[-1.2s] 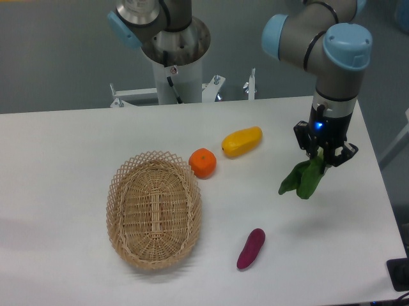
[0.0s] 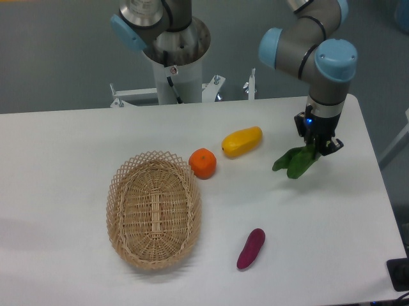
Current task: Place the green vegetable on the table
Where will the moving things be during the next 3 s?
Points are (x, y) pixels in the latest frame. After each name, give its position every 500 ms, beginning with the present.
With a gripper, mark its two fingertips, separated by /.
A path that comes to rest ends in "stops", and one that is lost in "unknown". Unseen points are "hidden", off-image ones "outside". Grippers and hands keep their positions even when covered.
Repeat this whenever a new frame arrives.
green leafy bok choy: (299, 159) (296, 155) (293, 152) (296, 156) (299, 160) stops
gripper: (315, 155)/(310, 150) (313, 147)/(308, 142) (310, 151)/(300, 139) (324, 155)/(302, 133) (358, 163)/(325, 147) (393, 119)/(355, 101) (401, 102)/(368, 82)

